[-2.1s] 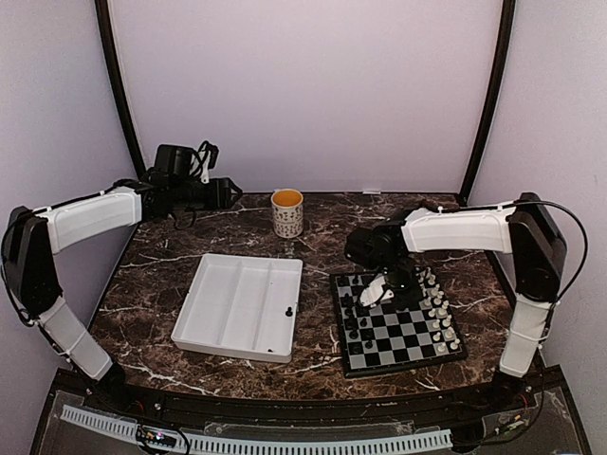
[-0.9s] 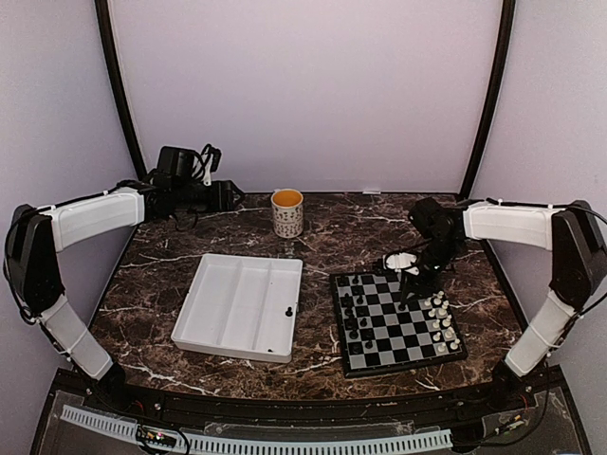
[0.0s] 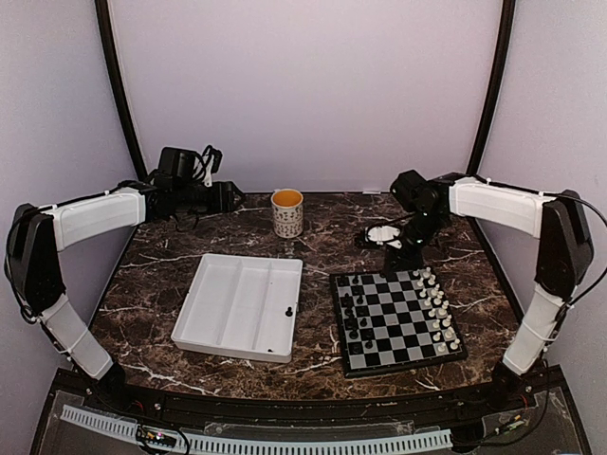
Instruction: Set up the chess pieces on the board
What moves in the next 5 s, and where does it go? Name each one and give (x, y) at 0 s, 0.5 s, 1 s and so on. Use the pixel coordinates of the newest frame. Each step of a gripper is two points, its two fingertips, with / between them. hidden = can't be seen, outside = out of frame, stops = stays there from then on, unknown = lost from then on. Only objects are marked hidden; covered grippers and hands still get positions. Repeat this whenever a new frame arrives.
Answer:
black chess pawn: (385, 275) (350, 277) (347, 284) (350, 286) (352, 287) (353, 286) (354, 288) stops
robot's left gripper: (226, 200)/(244, 198) (227, 201)/(245, 199) (227, 201)/(246, 199) (227, 202)/(246, 199) (228, 200)/(246, 198) (229, 202)/(247, 200) (248, 223)/(265, 223) (270, 295)/(283, 296) (278, 311)/(289, 312) stops
robot's right gripper: (385, 273)/(385, 270) (350, 278)/(349, 276) (346, 285)/(346, 282) (346, 286)/(346, 283) (345, 289)/(345, 286) (345, 288)/(345, 283) (367, 256)/(369, 247) (386, 256)/(389, 248) stops

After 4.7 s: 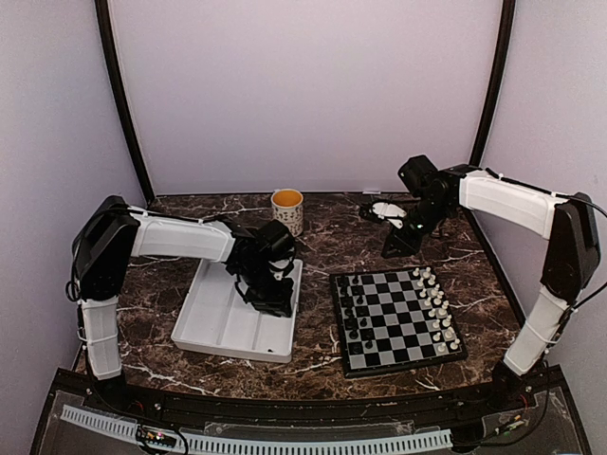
black chess rook: (288, 312) (288, 307) (287, 302) (289, 300) (291, 299) (291, 300) (291, 301) (291, 302) (287, 303) (286, 268) (304, 247)
robot's left gripper: (280, 315)/(289, 315) (276, 311)/(284, 312) (271, 299)/(284, 305) (283, 286)/(292, 296) (291, 283)/(295, 290) (287, 293)/(292, 302) (286, 296)/(289, 304) (286, 301)/(288, 306) (286, 302)/(287, 306) (278, 269)/(281, 273) (303, 242)/(306, 245)
robot's right gripper: (384, 256)/(387, 248) (384, 257)/(387, 249) (384, 257)/(387, 250) (384, 258)/(387, 251) (383, 261)/(386, 254) (382, 264)/(385, 257) (382, 264)/(385, 257) (381, 265)/(384, 258) (380, 263)/(383, 256) (363, 234)/(367, 227) (329, 226)/(331, 224)

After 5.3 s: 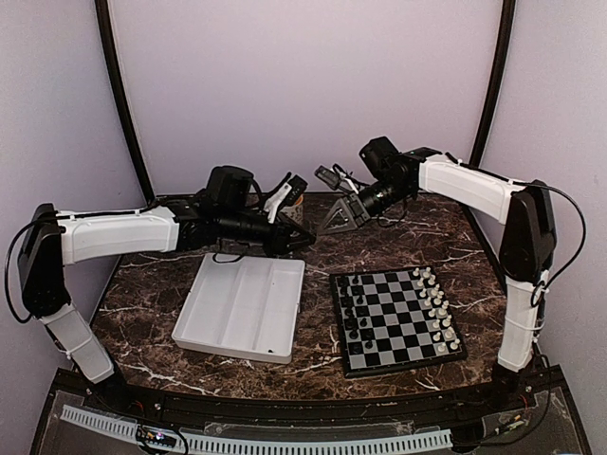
black chess rook: (316, 237) (319, 233) (320, 235) (339, 242) (360, 316) (358, 336) (358, 345) (358, 354) (358, 358) stops
robot's left gripper: (310, 237)/(313, 239) (314, 235)/(317, 238) (311, 233)/(318, 241) (285, 217)/(298, 222) (215, 227)/(242, 236) (195, 224)/(229, 230) (207, 228)/(237, 234) (206, 226)/(235, 231) (209, 228)/(237, 233) (212, 231)/(240, 237) (245, 284)/(260, 292)
robot's right gripper: (318, 232)/(320, 233) (317, 229)/(317, 230) (319, 232)/(319, 232) (337, 236)/(338, 235) (360, 314)/(359, 312) (355, 339)/(354, 336) (355, 356)/(354, 353) (356, 358)/(355, 354) (356, 362)/(354, 357) (357, 364)/(354, 354) (349, 312)/(348, 301)

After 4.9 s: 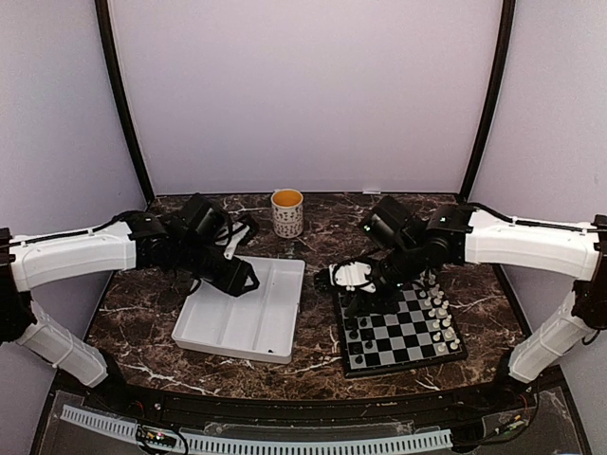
black chess pawn: (270, 352) (270, 352) (269, 352) (268, 353) (267, 354) (271, 344) (271, 333) (274, 317) (283, 286) (290, 262) (291, 261)
robot's left gripper: (243, 278)/(258, 285) (267, 330)/(281, 337) (270, 342)/(281, 348) (271, 335)/(279, 340) (259, 349)/(276, 357) (265, 339)/(275, 344) (265, 318)/(275, 323) (263, 318)/(273, 321) (274, 264)/(283, 261) (287, 262)/(293, 257) (290, 260)/(295, 253)
robot's right gripper: (347, 316)/(346, 305) (363, 298)/(363, 286) (365, 301)/(365, 288) (365, 300)/(365, 288) (364, 302)/(364, 290) (363, 303)/(363, 290) (363, 303)/(363, 291) (358, 300)/(358, 288) (320, 261)/(323, 246) (293, 262)/(297, 248) (291, 265)/(294, 254)

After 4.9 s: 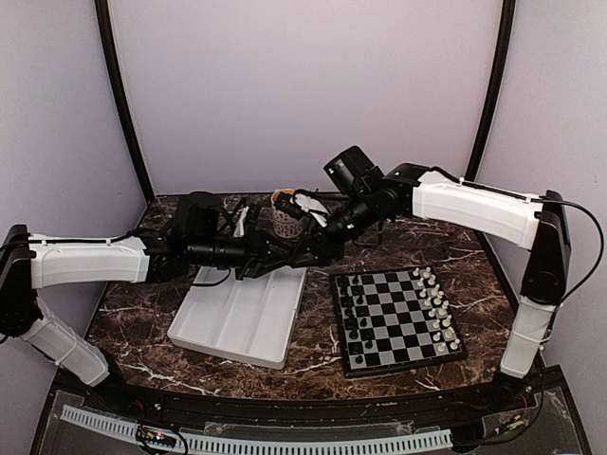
black chess pawn: (291, 262) (292, 260) (296, 265) (333, 291) (365, 306) (367, 309) (365, 326) (358, 351) (355, 357) (359, 359) (363, 360)
robot's left gripper: (289, 260)/(294, 254) (289, 258)/(294, 250) (282, 264)/(296, 245) (236, 225)/(268, 216) (224, 242)/(260, 244) (224, 242)/(260, 244) (224, 241)/(259, 244) (223, 242)/(259, 244) (222, 246)/(258, 249) stops
robot's right gripper: (291, 265)/(295, 253) (292, 261)/(293, 258) (292, 261)/(293, 258) (344, 291)/(345, 287) (374, 315)/(374, 311) (365, 286)/(365, 283) (368, 335)/(367, 331) (357, 353)/(356, 348) (354, 358)/(353, 354) (360, 359)/(359, 355) (366, 361)/(365, 357)

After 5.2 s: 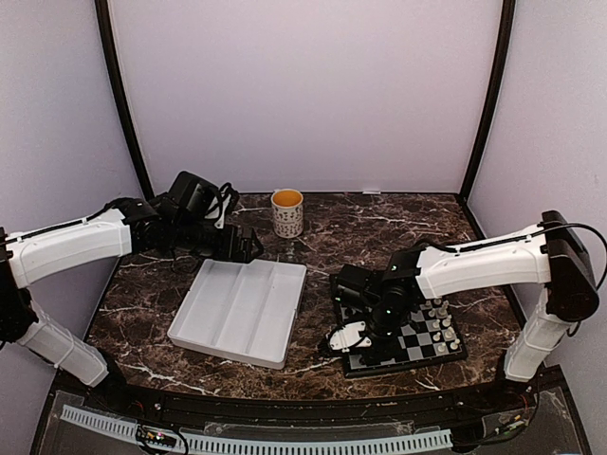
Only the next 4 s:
robot's left gripper: (228, 249)/(262, 250) (231, 250)/(265, 252) (231, 252)/(265, 253) (232, 254)/(266, 256) (233, 255)/(266, 256) (234, 255)/(267, 256) (235, 255)/(268, 255) (232, 242)/(266, 246) (225, 282)/(245, 288)
robot's right gripper: (368, 362)/(367, 358) (365, 361)/(364, 356) (363, 362)/(361, 355) (363, 364)/(360, 354) (370, 367)/(367, 357) (371, 365)/(369, 357) (374, 364)/(371, 355) (379, 319)/(377, 304) (416, 266)/(422, 251)

